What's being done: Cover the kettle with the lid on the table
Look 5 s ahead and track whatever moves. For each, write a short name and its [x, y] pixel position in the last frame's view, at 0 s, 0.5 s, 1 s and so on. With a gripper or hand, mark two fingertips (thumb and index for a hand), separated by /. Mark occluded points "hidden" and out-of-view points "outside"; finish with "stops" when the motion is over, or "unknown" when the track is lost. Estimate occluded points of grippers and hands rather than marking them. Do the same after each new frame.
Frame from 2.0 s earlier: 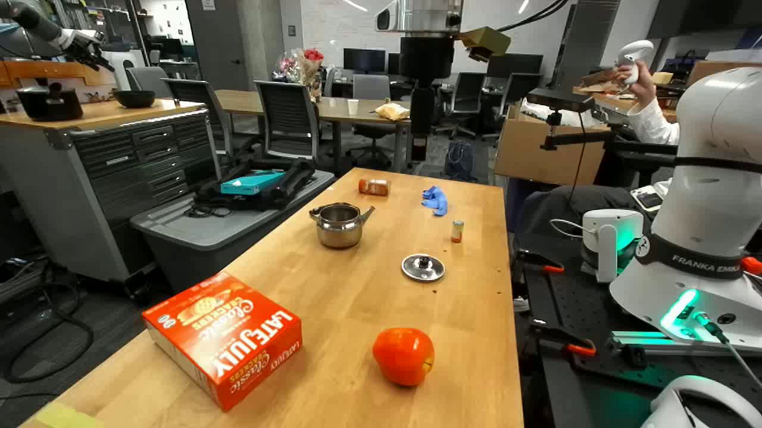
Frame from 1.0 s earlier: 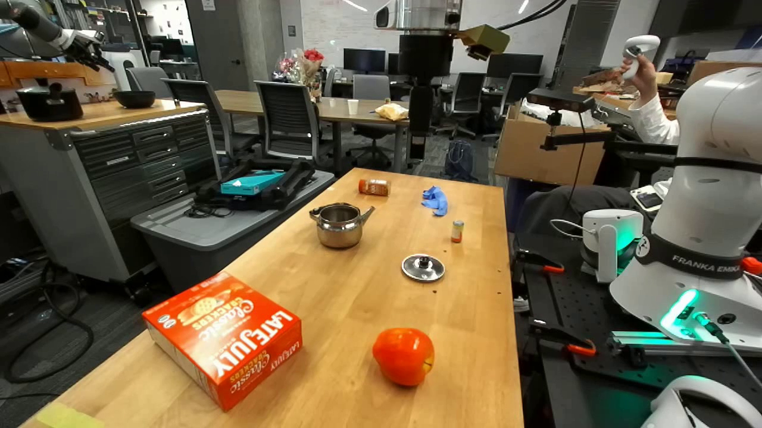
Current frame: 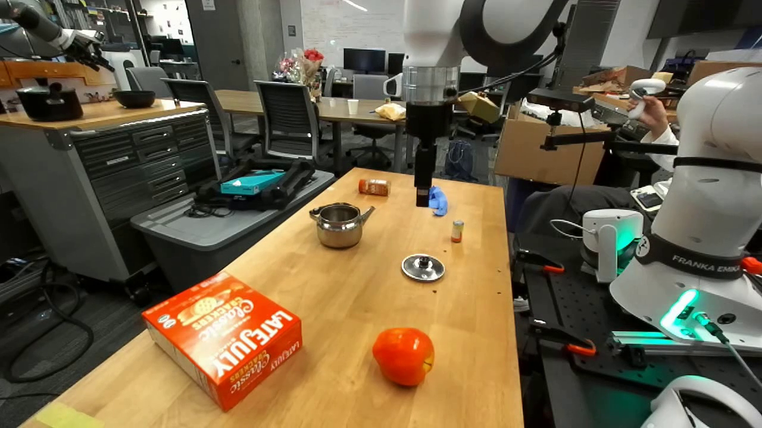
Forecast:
round steel lid: [423, 267] [423, 267] [423, 267] [423, 267] [423, 267] [422, 268] [421, 270] [415, 264] [405, 242] [390, 220] [374, 200]
human hand: [643, 95]/[630, 100] [643, 111]/[628, 118] [645, 122]/[630, 129] [648, 127]/[633, 133] [649, 127]/[634, 133] [650, 126]/[635, 134] [651, 122]/[637, 134] [642, 109]/[627, 117] [625, 99]/[609, 105] [607, 96]/[593, 103] [592, 97]/[580, 107]
gripper: [425, 186]/[422, 205] [425, 209]/[424, 228] [425, 222]/[428, 241] [420, 239]/[428, 260] [421, 250]/[432, 272] [424, 260]/[429, 272] [423, 262]/[426, 269] [418, 258]/[421, 264] [406, 234]/[408, 240] [395, 211]/[396, 216] [378, 192]/[377, 196]

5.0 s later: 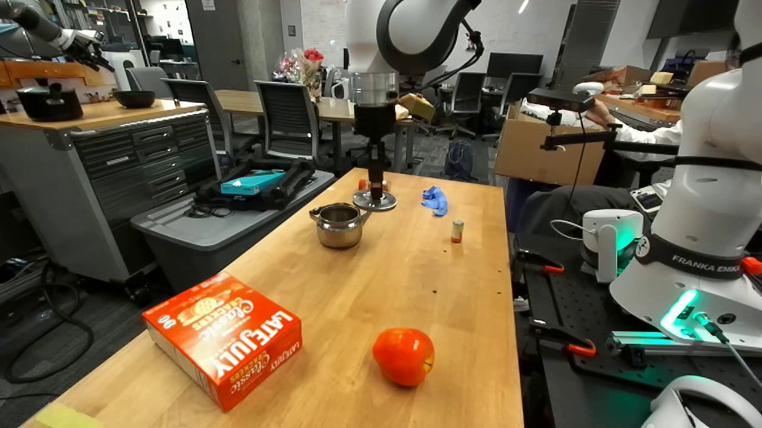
round steel lid: [374, 200] [354, 196] [335, 191] [334, 198] [336, 210] [335, 209] [338, 209] stops
human hand: [592, 97]/[580, 107] [579, 106]/[568, 115] [567, 115]/[556, 124] [564, 125]/[556, 132] [579, 122]/[568, 130] [578, 121]/[568, 129] [571, 131]/[562, 137] [573, 130]/[563, 137] [582, 121]/[573, 131] stops
gripper: [378, 192]/[377, 196] [354, 182]/[352, 187] [340, 183]/[336, 188] [338, 191]/[334, 195] [339, 203]/[335, 208] [339, 200]/[334, 204] [343, 201]/[338, 205] stops

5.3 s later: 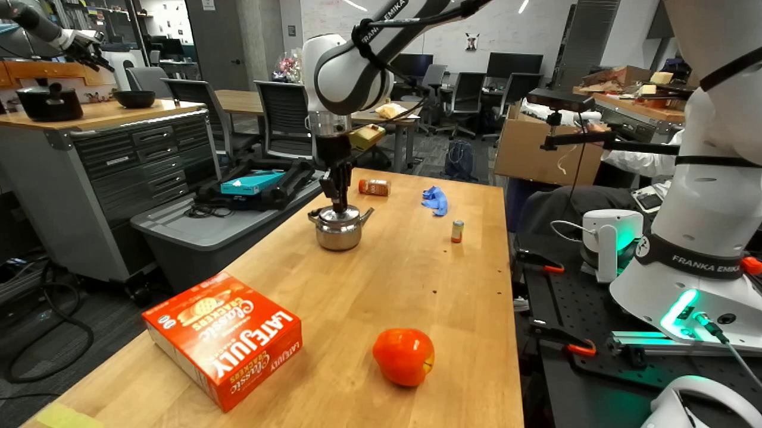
human hand: [583, 124]/[574, 132] [591, 133]/[582, 141] [599, 140]/[590, 149] [606, 131]/[595, 139] [619, 110]/[605, 117] [631, 91]/[616, 99] [642, 76]/[625, 81] [649, 56]/[632, 62] [634, 49]/[620, 59] [623, 74]/[609, 82] [616, 95]/[601, 102]
gripper: [343, 206]/[340, 210] [342, 208]/[339, 213] [342, 209]/[339, 214] [342, 210]/[339, 215] [345, 208]/[339, 221] [355, 193]/[352, 206] [369, 181]/[371, 192] [385, 177]/[387, 191] [408, 166]/[411, 183] [438, 148]/[442, 163] [436, 148]/[440, 162]

